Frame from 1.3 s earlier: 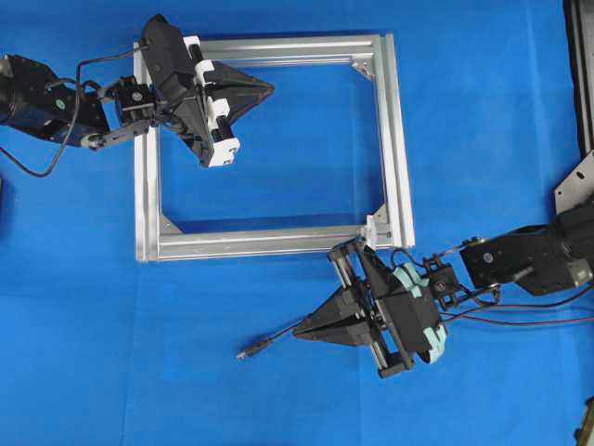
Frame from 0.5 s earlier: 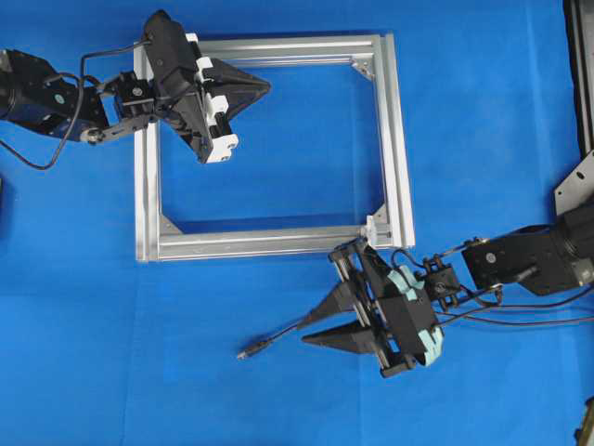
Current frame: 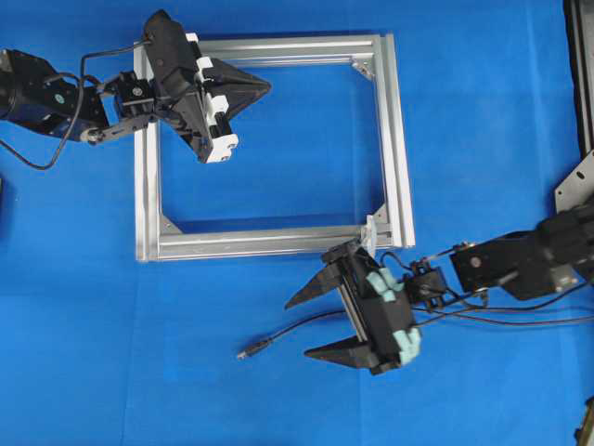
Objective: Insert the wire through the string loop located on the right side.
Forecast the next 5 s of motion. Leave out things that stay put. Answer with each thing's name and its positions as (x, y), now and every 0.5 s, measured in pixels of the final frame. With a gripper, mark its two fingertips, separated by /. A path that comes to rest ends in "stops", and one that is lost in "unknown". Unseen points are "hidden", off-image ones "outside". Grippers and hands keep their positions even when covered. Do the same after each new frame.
black wire with plug: (414, 323) (413, 323) (413, 322) (412, 321) (412, 321) (412, 321) (412, 321) (428, 311) (457, 291) (484, 272) (485, 260)
robot's right gripper: (306, 358)/(287, 305) (298, 353)/(282, 306) (293, 330)/(292, 328) (293, 329)/(293, 328) (295, 327)/(294, 326) (295, 327)/(295, 326) (295, 328)/(295, 326) (303, 326)/(302, 324) (379, 307)/(378, 305) (437, 285)/(437, 283) (449, 281)/(448, 279)

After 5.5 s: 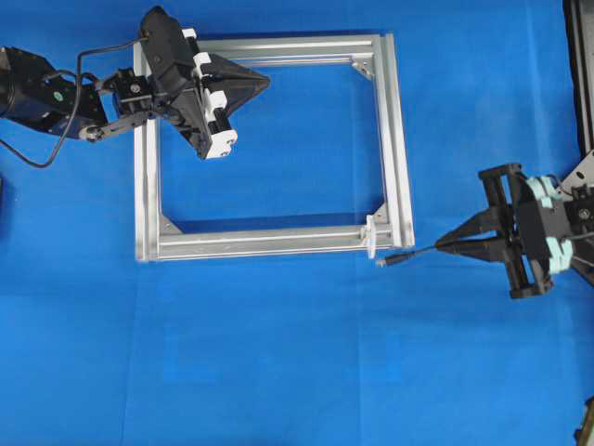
black wire with plug: (485, 241) (485, 229) (485, 222) (485, 222) (485, 222) (484, 222) (472, 225) (454, 230) stops
robot's left gripper: (267, 84)/(269, 89) (267, 85)/(269, 89) (267, 84)/(269, 89) (267, 85)/(269, 90) (267, 84)/(269, 89) (267, 84)/(269, 89) (267, 85)/(269, 89) (267, 84)/(269, 89) (268, 89)/(270, 94) (278, 177)/(279, 182) (278, 220)/(278, 225)
robot's right gripper: (442, 248)/(441, 246) (438, 229)/(438, 227) (439, 228)/(438, 226) (438, 228)/(438, 226) (438, 228)/(438, 226) (437, 227)/(437, 226) (416, 230)/(416, 229) (375, 234)/(375, 232) stops

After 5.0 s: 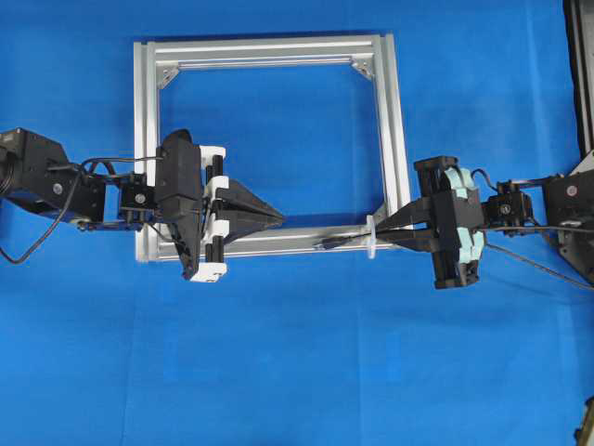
robot's left gripper: (278, 220)/(278, 226) (295, 223)/(294, 242) (339, 216)/(339, 278) (351, 219)/(350, 281) (344, 218)/(344, 278) (337, 219)/(338, 276) (335, 219)/(337, 276) (335, 219)/(337, 276) (335, 221)/(337, 274) (336, 241)/(337, 250) (336, 241)/(336, 249)

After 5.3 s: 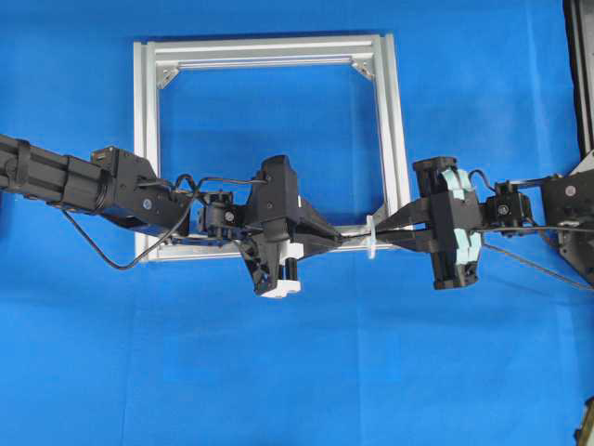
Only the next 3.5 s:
black wire with plug: (453, 231) (453, 237) (439, 240) (416, 243) (391, 248) (377, 251) (380, 250) (382, 252)
robot's left gripper: (336, 241)/(337, 250) (336, 241)/(336, 250) (330, 240)/(331, 249) (260, 225)/(260, 235) (188, 217)/(187, 226) (166, 219)/(165, 228) (165, 199)/(162, 250) (166, 198)/(162, 252)
robot's right gripper: (376, 237)/(376, 234) (381, 266)/(375, 207) stops

